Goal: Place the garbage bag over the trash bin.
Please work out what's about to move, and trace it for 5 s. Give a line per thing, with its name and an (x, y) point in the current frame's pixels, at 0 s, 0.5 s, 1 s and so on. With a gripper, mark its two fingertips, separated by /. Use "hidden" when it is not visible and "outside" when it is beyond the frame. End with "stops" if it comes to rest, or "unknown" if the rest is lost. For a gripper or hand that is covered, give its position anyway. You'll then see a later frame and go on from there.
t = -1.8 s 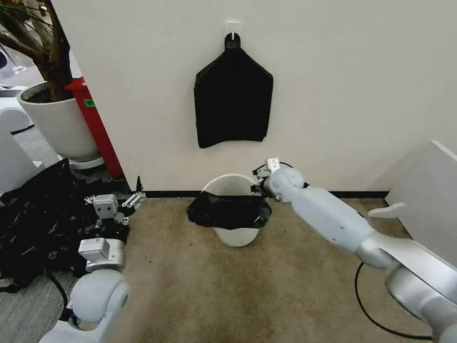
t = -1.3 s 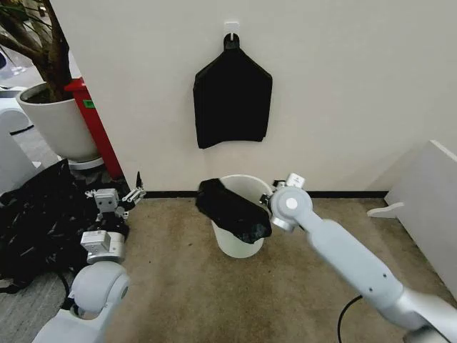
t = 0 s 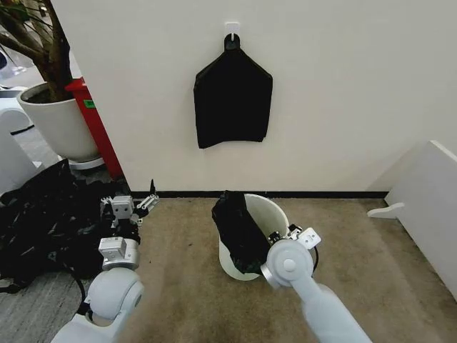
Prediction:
white trash bin: (252, 236) (246, 244) (246, 244) (246, 244) (246, 244) (245, 242) (242, 245) (244, 246) (247, 246) stops
black garbage bag: (241, 232) (235, 244) (235, 244) (235, 244) (235, 242) (232, 237) (230, 241) (232, 242) (233, 242) stops
robot's left gripper: (116, 183)/(151, 182) (117, 183)/(151, 181) (127, 201)/(159, 198) (129, 198)/(162, 196) (127, 193)/(160, 191) (127, 193)/(159, 191) (130, 193)/(163, 191) (137, 196)/(169, 195) (152, 201)/(182, 204) (163, 213)/(192, 216) (190, 224)/(216, 227)
robot's right gripper: (280, 241)/(279, 239) (293, 238)/(278, 226) (294, 204)/(271, 207) (283, 211)/(264, 211) (277, 222)/(267, 220) (273, 221)/(272, 221) (268, 227)/(267, 227) (272, 226)/(265, 224) (281, 217)/(260, 212) (282, 205)/(258, 199) (282, 209)/(257, 204)

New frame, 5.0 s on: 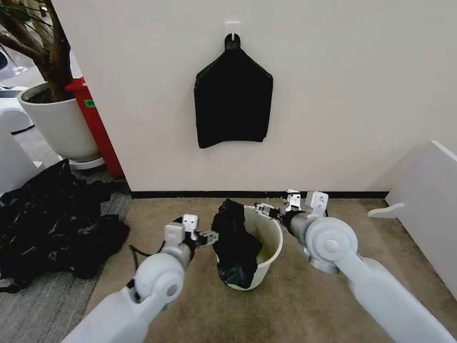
white trash bin: (248, 247) (248, 247) (248, 247) (248, 247) (248, 247) (249, 248) (249, 248) (247, 237) (245, 225) (243, 221) (243, 218)
black garbage bag: (235, 243) (235, 243) (235, 243) (236, 244) (236, 244) (237, 247) (238, 247) (234, 238) (229, 229) (228, 225) (228, 222)
robot's left gripper: (190, 224)/(216, 227) (199, 228)/(224, 229) (203, 233)/(227, 235) (207, 235)/(230, 237) (214, 238)/(224, 239) (217, 238)/(218, 238) (218, 232)/(219, 232) (217, 228)/(218, 228) (211, 211)/(212, 211) (211, 208)/(211, 208) (209, 206)/(210, 205)
robot's right gripper: (282, 209)/(257, 204) (288, 208)/(264, 201) (288, 209)/(264, 202) (289, 209)/(265, 201) (289, 208)/(265, 201) (269, 210)/(244, 205) (255, 226)/(230, 226) (257, 223)/(232, 223) (254, 210)/(228, 210) (246, 217)/(223, 216) (242, 215)/(233, 215)

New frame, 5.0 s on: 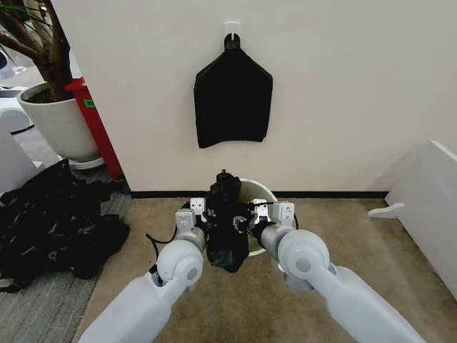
white trash bin: (243, 218) (238, 216) (234, 214) (231, 212) (235, 213) (233, 208) (232, 203) (232, 200) (232, 199) (230, 197) (230, 194)
black garbage bag: (228, 222) (229, 213) (230, 205) (231, 199) (235, 199) (233, 196) (232, 193) (232, 191) (234, 190) (233, 193) (229, 200)
robot's left gripper: (209, 206)/(210, 205) (201, 205)/(201, 205) (190, 198)/(191, 198) (200, 197)/(200, 197) (204, 199)/(204, 199) (197, 200)/(197, 200) (193, 196)/(194, 196) (196, 189)/(196, 189) (198, 186)/(198, 186) (196, 187)/(197, 187) (193, 187)/(194, 186)
robot's right gripper: (242, 215)/(233, 215) (249, 207)/(249, 207) (269, 202)/(269, 202) (262, 210)/(262, 210) (270, 206)/(267, 207) (283, 200)/(266, 204) (280, 193)/(254, 196) (247, 204)/(224, 214) (247, 211)/(235, 216) (243, 215)/(243, 215) (237, 251)/(237, 251)

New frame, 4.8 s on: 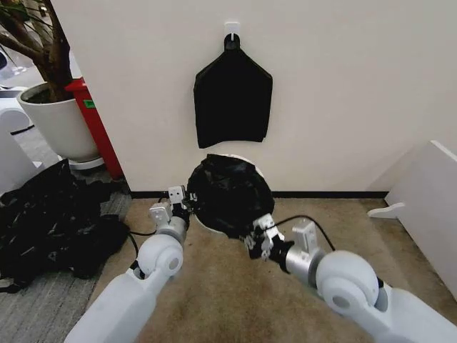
white trash bin: (228, 195) (231, 191) (233, 191) (230, 190) (226, 190) (232, 189) (234, 192) (236, 196) (235, 195) (234, 192) (231, 186)
black garbage bag: (231, 196) (226, 206) (227, 203) (223, 204) (219, 204) (224, 204) (231, 201) (238, 198) (239, 194) (240, 190) (235, 183)
robot's left gripper: (193, 187)/(193, 187) (194, 187)/(194, 187) (195, 190)/(195, 190) (189, 182)/(190, 181) (189, 182)/(189, 182) (195, 178)/(196, 178) (201, 183)/(201, 183) (199, 181)/(200, 181) (208, 176)/(208, 176) (199, 173)/(200, 173) (198, 177)/(199, 177)
robot's right gripper: (235, 234)/(235, 234) (239, 255)/(238, 255) (253, 241)/(253, 241) (258, 244)/(246, 252) (263, 188)/(235, 207) (255, 191)/(235, 204) (250, 190)/(245, 193) (274, 164)/(274, 164) (278, 164)/(278, 164) (283, 175)/(283, 175) (306, 153)/(296, 160)

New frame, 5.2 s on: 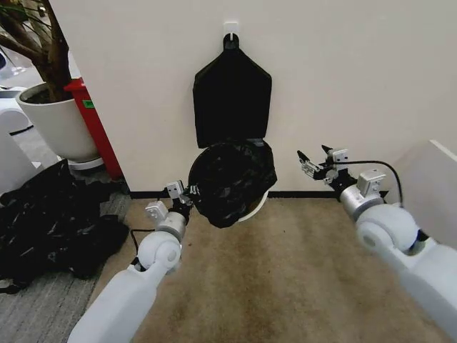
white trash bin: (230, 183) (233, 180) (234, 179) (233, 178) (232, 177) (232, 177) (235, 177) (236, 178) (229, 182) (236, 187) (247, 188)
black garbage bag: (233, 181) (235, 178) (237, 177) (237, 176) (238, 176) (236, 176) (236, 176) (236, 178) (228, 181) (236, 186) (247, 186)
robot's left gripper: (196, 179)/(196, 179) (197, 172)/(197, 172) (200, 169)/(200, 169) (201, 169)/(201, 169) (197, 168)/(197, 168) (197, 168)/(197, 168) (202, 172)/(203, 172) (202, 172)/(203, 172) (194, 177)/(194, 177) (204, 177)/(205, 177) (211, 173)/(212, 173)
robot's right gripper: (320, 147)/(300, 152) (289, 179)/(263, 171) (286, 186)/(266, 180) (283, 186)/(277, 184) (284, 189)/(284, 189) (279, 194)/(279, 194) (278, 190)/(278, 190) (285, 191)/(282, 192) (305, 167)/(283, 171) (250, 189)/(235, 189) (255, 182)/(254, 182)

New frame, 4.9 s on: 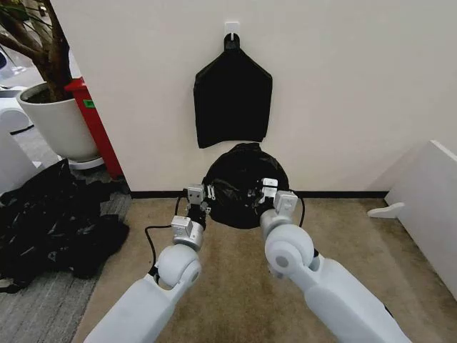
white trash bin: (246, 189) (251, 187) (257, 189) (259, 191) (252, 187) (257, 189) (255, 190) (250, 190) (246, 191) (244, 194) (243, 196)
black garbage bag: (246, 186) (251, 186) (258, 187) (262, 189) (254, 186) (260, 188) (257, 189) (251, 189) (246, 190) (245, 194) (243, 197)
robot's left gripper: (210, 173)/(210, 173) (215, 171)/(215, 171) (218, 172)/(219, 172) (221, 175)/(222, 175) (213, 175)/(214, 175) (220, 176)/(220, 176) (223, 174)/(223, 175) (217, 176)/(217, 177) (201, 185)/(202, 185) (203, 189)/(203, 189) (208, 188)/(208, 188)
robot's right gripper: (254, 184)/(252, 184) (251, 178)/(251, 178) (257, 176)/(256, 176) (260, 178)/(259, 178) (245, 179)/(245, 179) (251, 180)/(251, 180) (257, 181)/(257, 181) (249, 179)/(249, 179) (241, 172)/(226, 173) (289, 167)/(264, 165) (280, 170)/(265, 164)

